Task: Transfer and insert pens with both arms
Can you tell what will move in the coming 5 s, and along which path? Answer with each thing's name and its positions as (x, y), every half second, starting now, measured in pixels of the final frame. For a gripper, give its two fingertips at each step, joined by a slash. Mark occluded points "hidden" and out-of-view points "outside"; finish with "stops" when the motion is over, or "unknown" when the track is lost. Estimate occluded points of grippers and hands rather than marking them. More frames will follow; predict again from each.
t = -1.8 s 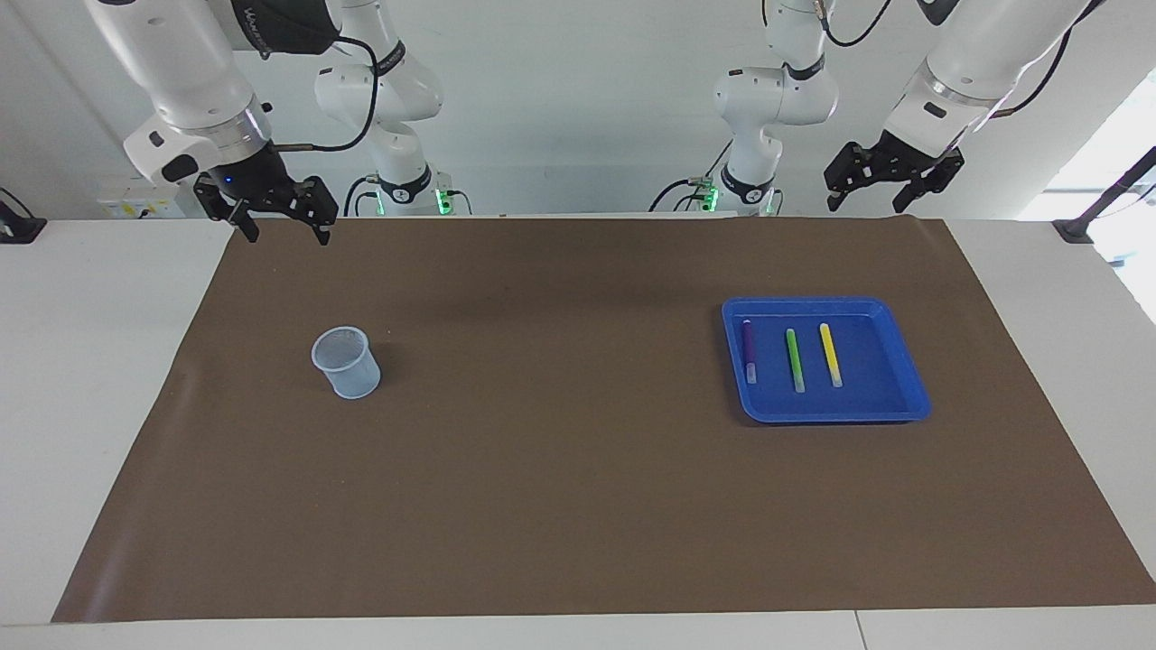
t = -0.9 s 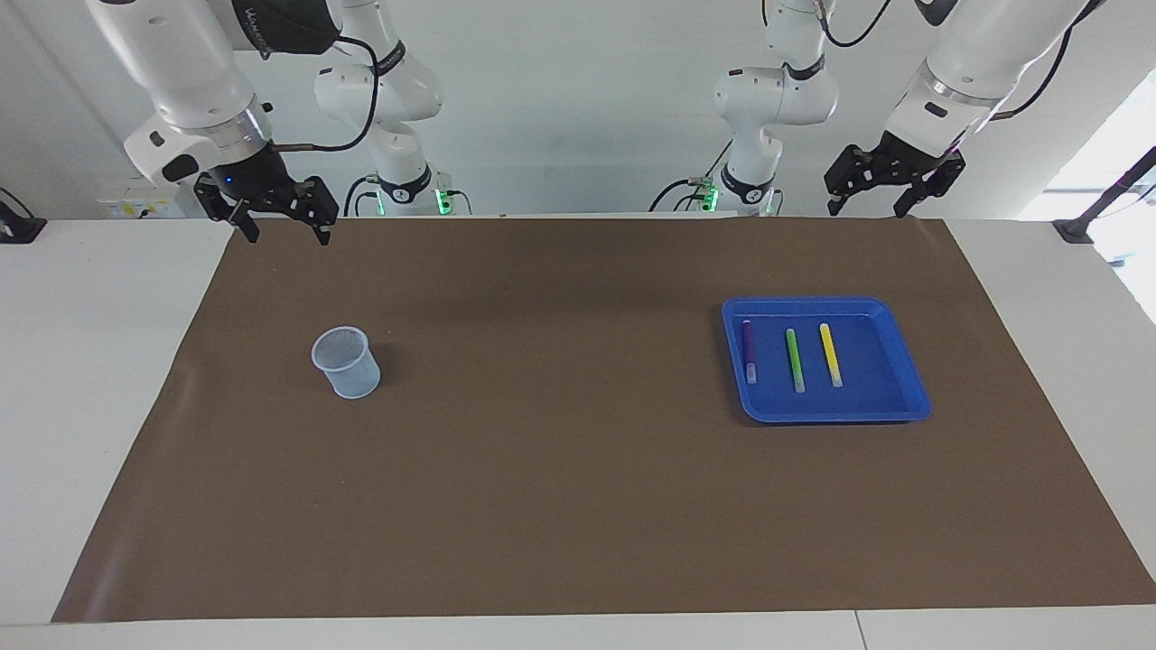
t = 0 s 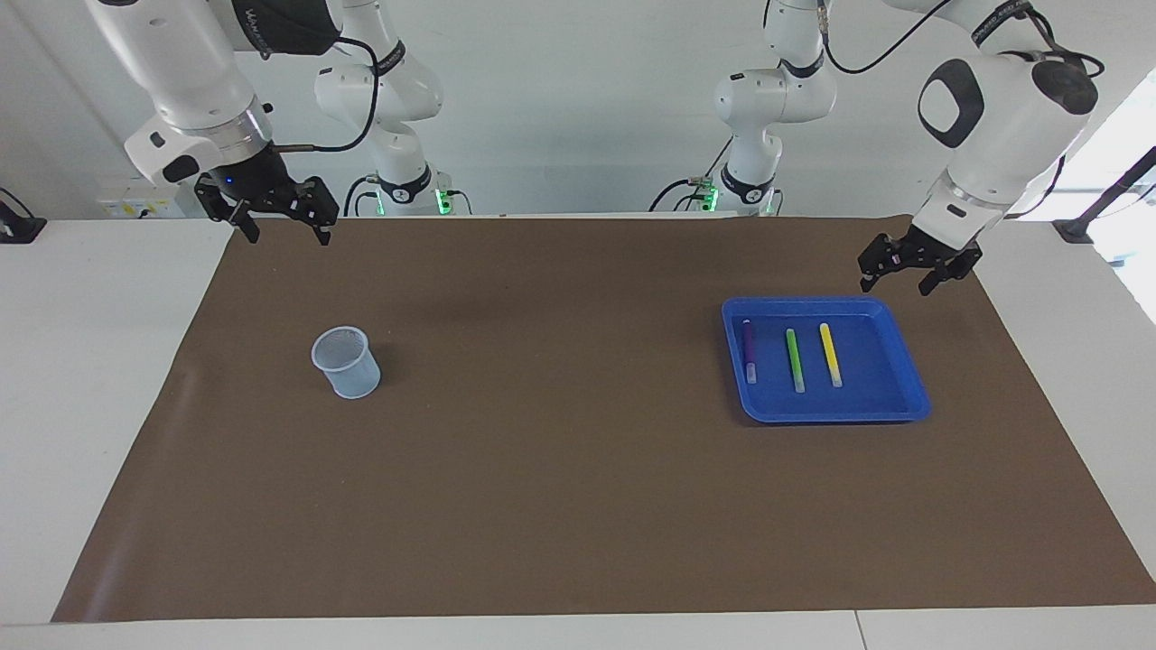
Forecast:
yellow pen: (831, 354) (831, 354) (831, 354) (831, 354) (831, 354) (831, 354) (833, 354) (836, 356) (846, 354) (858, 341) (810, 313)
robot's left gripper: (867, 286)/(922, 289) (844, 341)/(888, 347) (833, 349)/(872, 354) (824, 350)/(861, 355) (820, 348)/(855, 353) (820, 350)/(849, 354) (827, 352)/(841, 354) (832, 354)/(841, 355) (841, 353)/(850, 354) (858, 338)/(866, 339) (819, 316)/(827, 315)

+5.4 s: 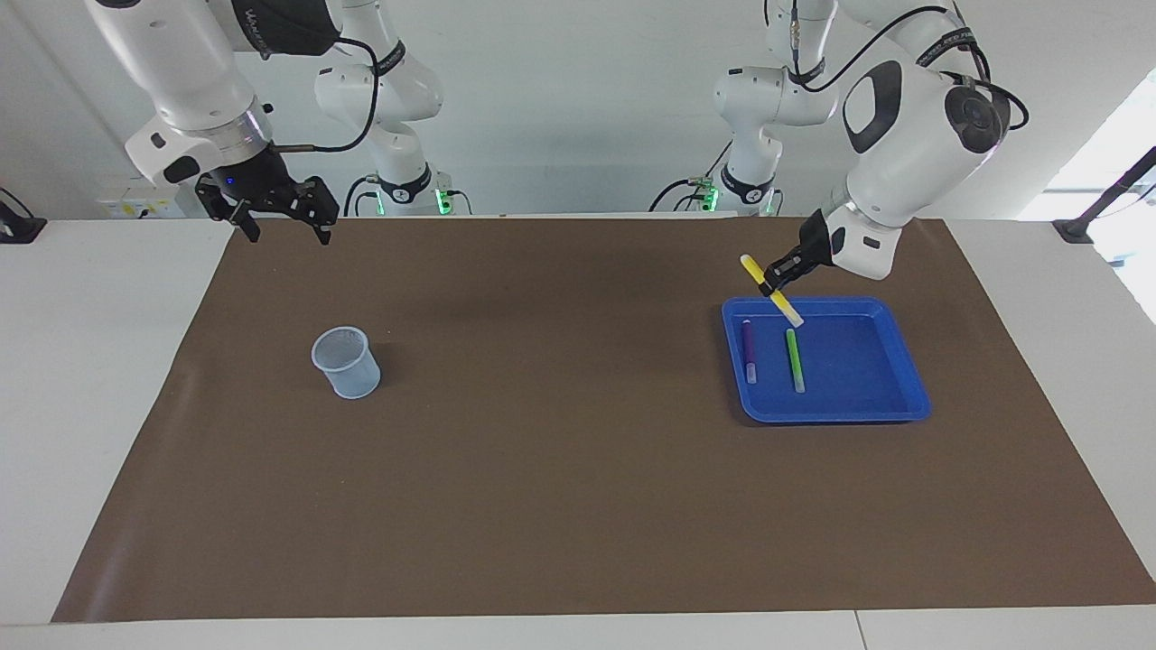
yellow pen: (771, 291) (698, 262) (638, 245) (593, 242) (575, 239) (566, 236) (563, 234) (562, 232) (561, 229) stops
robot's left gripper: (763, 290)/(769, 287) (678, 256)/(682, 250) (634, 254)/(634, 245) (591, 250)/(589, 241) (574, 247)/(571, 238) (566, 242)/(563, 233) (561, 241)/(558, 232) (561, 239)/(558, 230) (559, 234)/(555, 225) stops
robot's right gripper: (258, 236)/(324, 239) (261, 239)/(327, 241) (318, 246)/(378, 244) (412, 227)/(467, 218) (460, 222)/(513, 207) (486, 229)/(540, 212) (505, 228)/(557, 206) (513, 230)/(564, 208) (513, 234)/(564, 212) (539, 231)/(551, 226) (544, 229)/(556, 224)

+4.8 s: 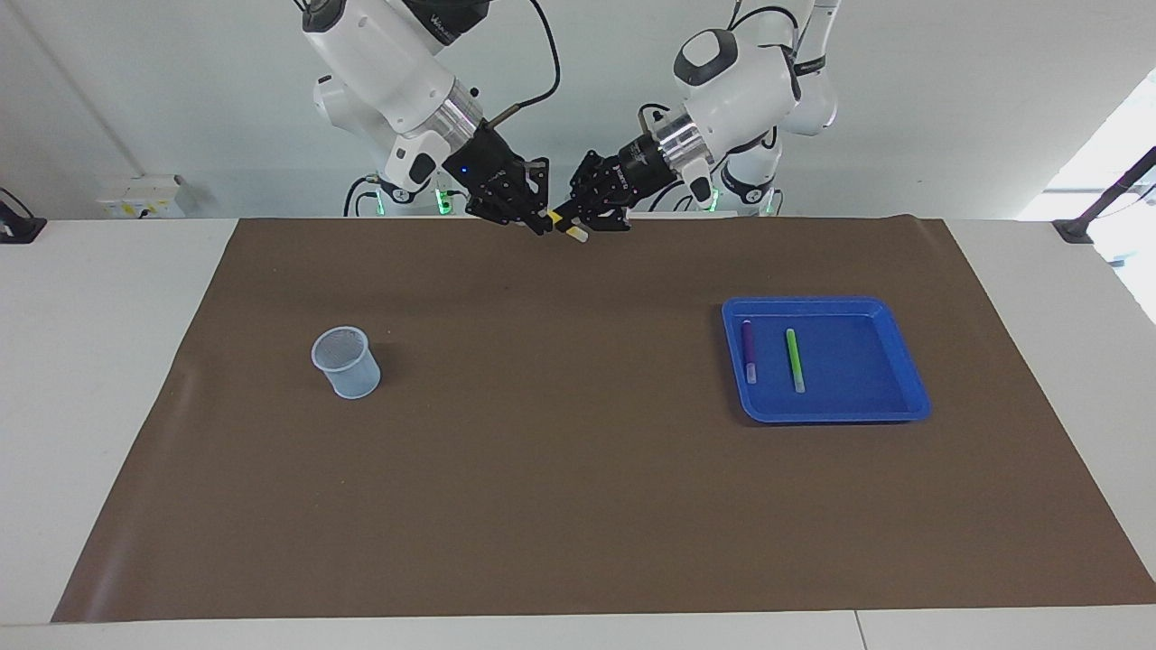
yellow pen: (560, 222) (560, 222) (560, 224) (561, 224) (562, 224) (532, 240) (469, 268) (371, 292) (331, 309) (331, 331) (333, 343)
robot's left gripper: (557, 228)/(554, 219) (558, 228)/(555, 220) (559, 229)/(555, 220) (559, 229)/(556, 221) (561, 230)/(557, 221) (564, 236)/(554, 210) (582, 249)/(561, 201) (631, 275)/(614, 234) (690, 282)/(697, 250) (751, 291)/(772, 269) (769, 301)/(794, 280)
robot's right gripper: (544, 230)/(550, 227) (542, 228)/(569, 216) (540, 222)/(568, 210) (543, 221)/(566, 211) (547, 220)/(557, 216) (539, 225)/(549, 221) (459, 265)/(470, 263) (355, 287)/(366, 284) (317, 303)/(329, 299) (316, 326)/(327, 323) (322, 338)/(333, 335)

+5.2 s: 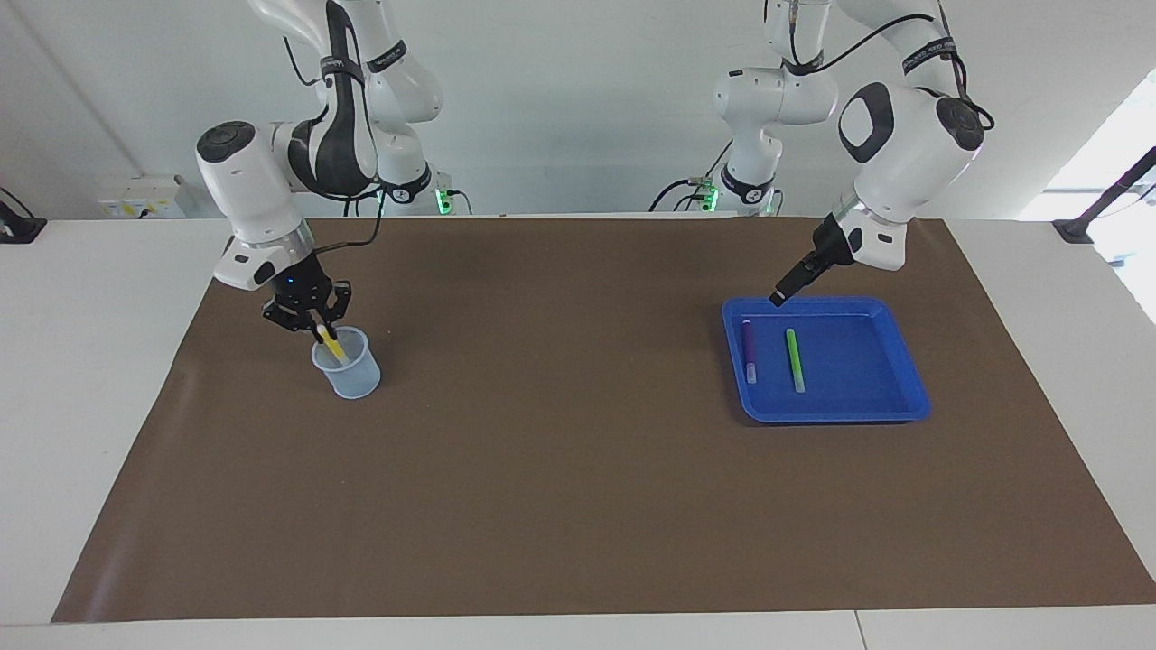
green pen: (795, 359) (795, 359) (795, 359) (795, 359) (796, 359) (799, 359) (809, 353) (819, 334) (767, 288) (699, 243) (628, 217)
robot's left gripper: (776, 302)/(803, 281) (785, 319)/(826, 311) (783, 355)/(827, 360) (785, 363)/(818, 368) (787, 364)/(808, 367) (794, 365)/(802, 366) (807, 362)/(815, 363) (819, 340)/(828, 340) (763, 302)/(771, 299) (697, 250)/(701, 245) (632, 218)/(634, 210)
robot's right gripper: (322, 341)/(333, 338) (314, 344)/(345, 336) (281, 333)/(339, 318) (253, 296)/(315, 291) (254, 270)/(319, 271) (272, 260)/(337, 262) stops

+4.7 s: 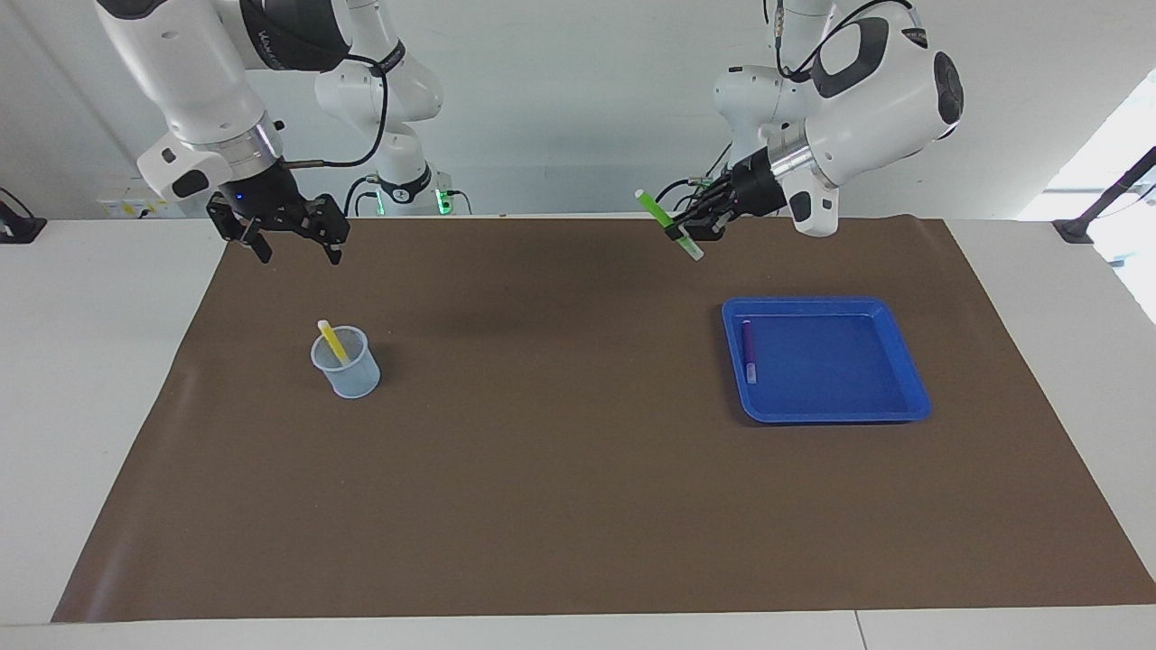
green pen: (668, 224) (593, 211) (576, 215) (574, 215) (573, 215) (573, 216) (573, 217) (573, 217) (573, 217) (560, 225) (503, 256)
robot's left gripper: (670, 234)/(673, 228) (597, 219)/(597, 211) (580, 224)/(578, 215) (577, 226)/(574, 217) (576, 226)/(574, 217) (576, 225)/(573, 217) (576, 225)/(573, 217) (576, 226)/(573, 217) (575, 226)/(573, 217) (576, 227)/(572, 216) (601, 243)/(584, 194)
robot's right gripper: (269, 257)/(335, 259) (282, 252)/(349, 252) (370, 223)/(427, 204) (448, 219)/(498, 189) (508, 217)/(559, 190) (528, 224)/(579, 197) (531, 222)/(582, 197) (540, 221)/(578, 202) (556, 217)/(571, 210) (558, 217)/(568, 212) (490, 253)/(501, 249)

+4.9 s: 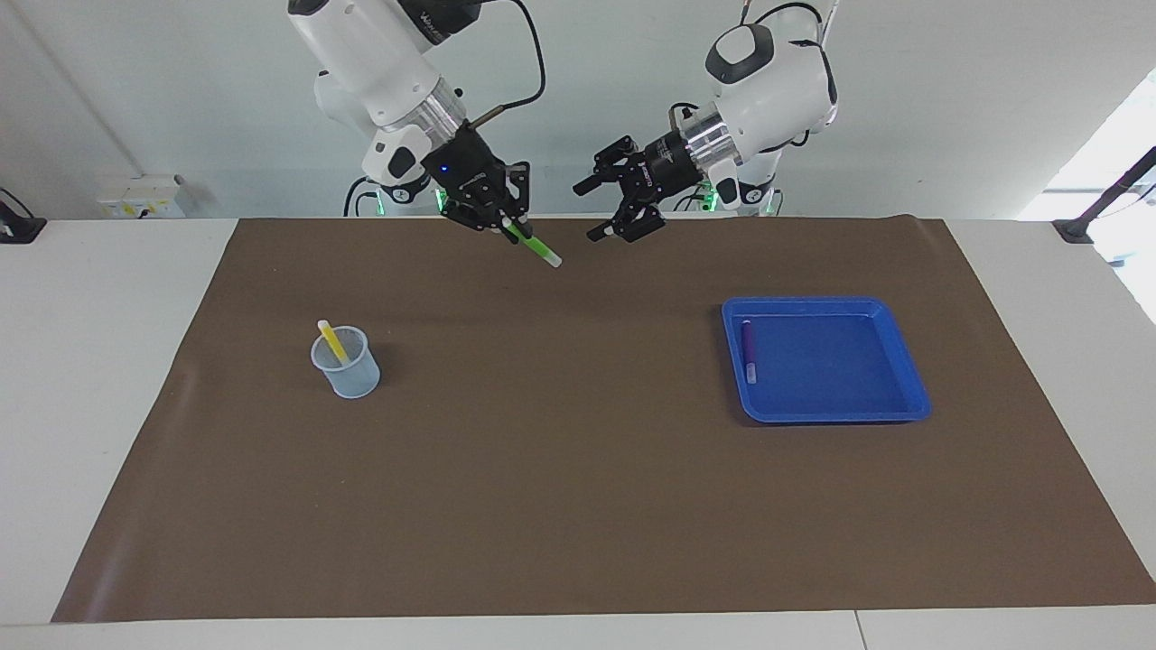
green pen: (533, 244) (422, 290) (371, 315) (330, 337) (336, 346) (339, 361) stops
robot's left gripper: (589, 236)/(576, 195) (651, 268)/(631, 220) (746, 290)/(717, 245) (777, 291)/(763, 251) (791, 300)/(810, 278) (777, 330)/(818, 324) (758, 350)/(797, 352) (758, 356)/(795, 358) stops
robot's right gripper: (517, 240)/(527, 236) (402, 286)/(413, 283) (310, 316)/(322, 312) (319, 330)/(330, 326) (325, 343)/(335, 340) (326, 362)/(337, 359) (327, 367)/(338, 363) (327, 367)/(338, 363) (309, 370)/(350, 356) (276, 369)/(335, 351) (242, 328)/(305, 317)

